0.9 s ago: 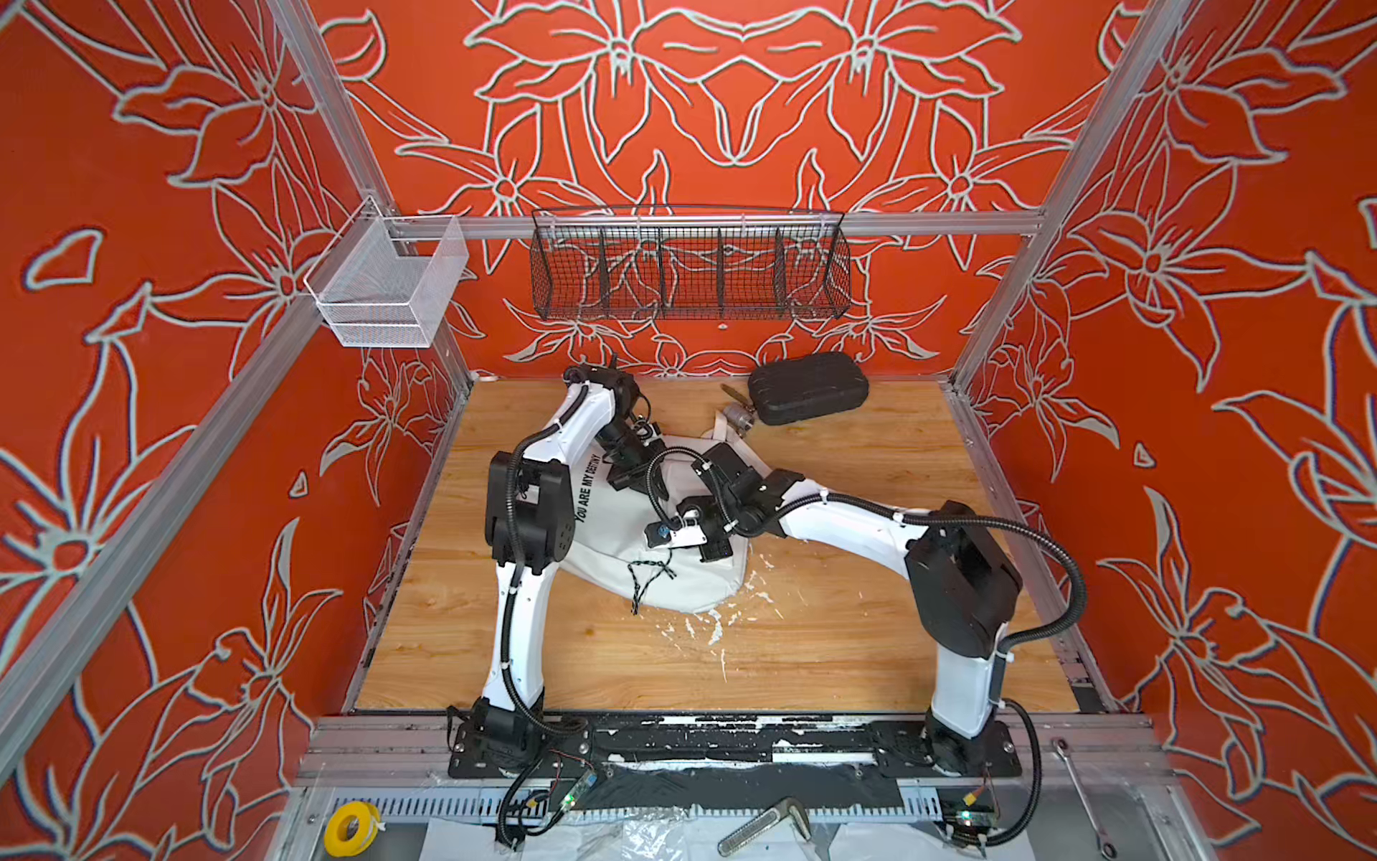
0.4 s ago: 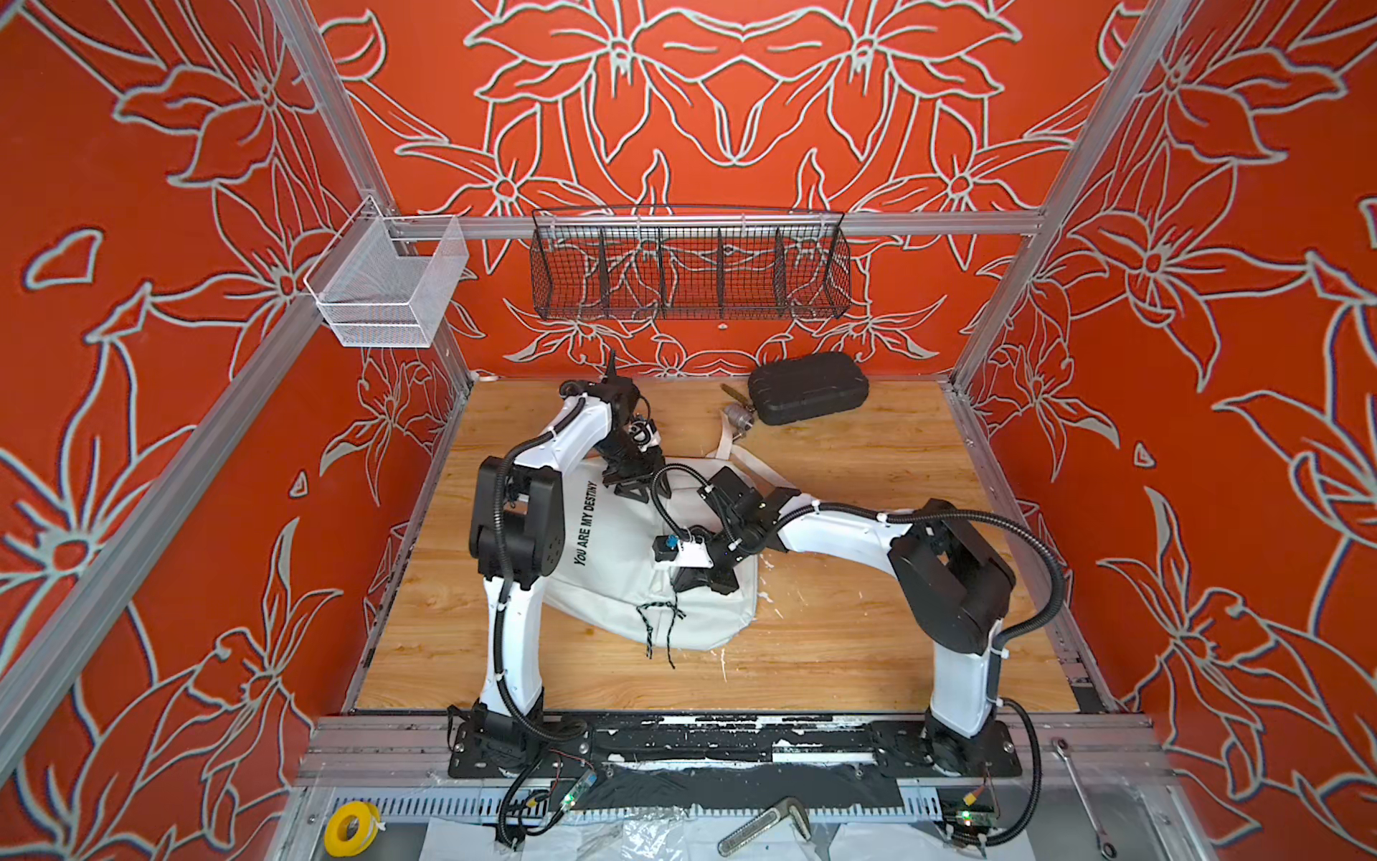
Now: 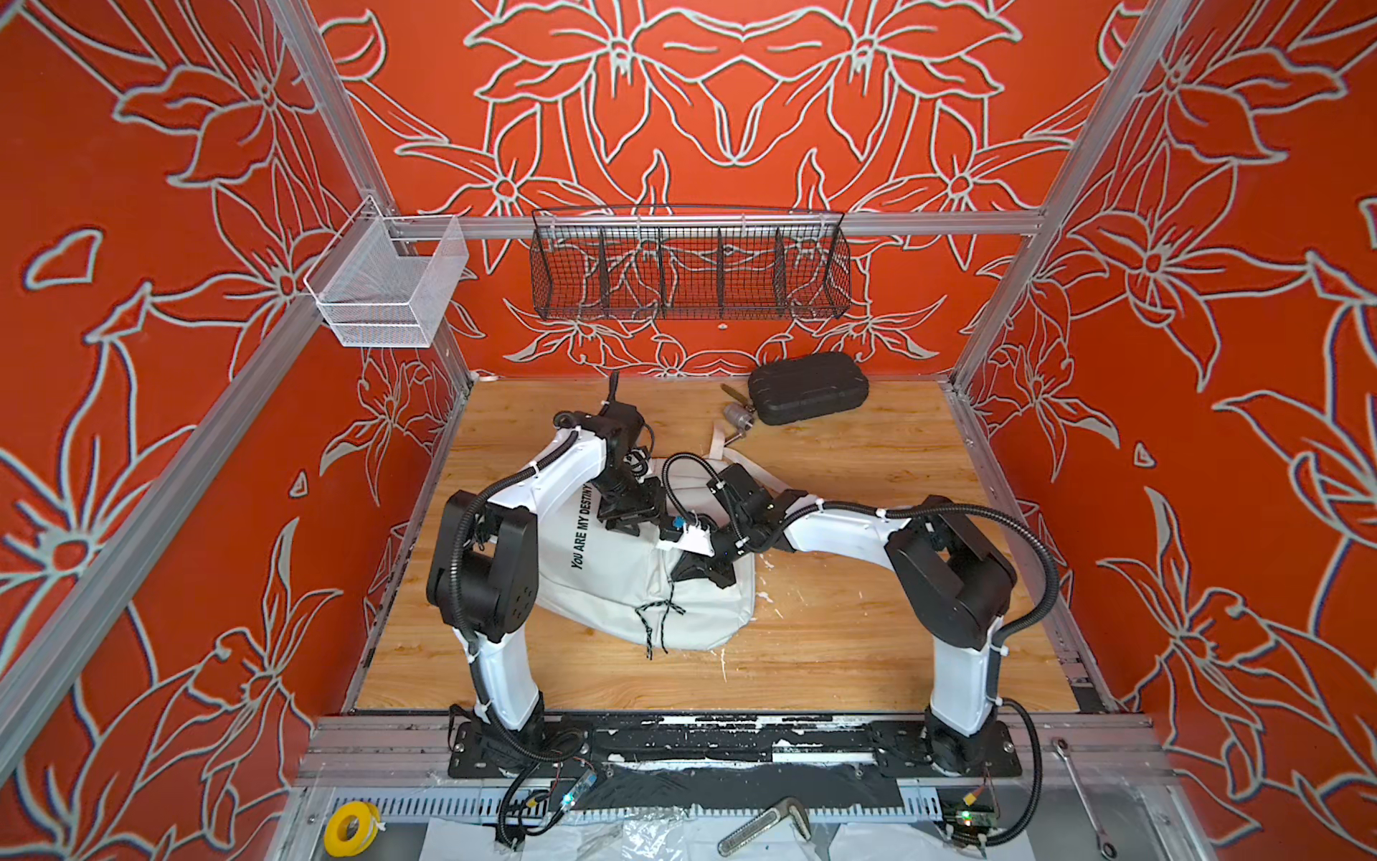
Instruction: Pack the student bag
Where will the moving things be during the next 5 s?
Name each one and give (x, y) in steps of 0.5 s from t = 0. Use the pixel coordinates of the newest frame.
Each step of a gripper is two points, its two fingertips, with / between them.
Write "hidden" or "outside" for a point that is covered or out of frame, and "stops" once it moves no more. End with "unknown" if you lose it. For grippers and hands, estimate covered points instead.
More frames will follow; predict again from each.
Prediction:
white backpack with black lettering: (646, 557) (643, 551) (643, 549) (643, 547) (640, 548) (637, 544) (641, 533) stops
robot's left gripper: (641, 531)/(669, 527) (642, 568)/(667, 562) (662, 568)/(669, 565) (666, 555)/(666, 555) (658, 547)/(658, 547) (653, 544)/(653, 544) (645, 517)/(663, 511) (588, 473)/(623, 472) (513, 515)/(561, 510) (511, 505)/(563, 500) (525, 509)/(575, 506)
robot's right gripper: (675, 578)/(675, 578) (674, 568)/(674, 568) (675, 575)/(675, 575) (675, 575)/(675, 575) (671, 580)/(671, 580) (661, 579)/(661, 579) (677, 571)/(677, 548) (759, 483)/(790, 461) (838, 477)/(889, 470) (855, 475)/(906, 473) (875, 461)/(931, 463)

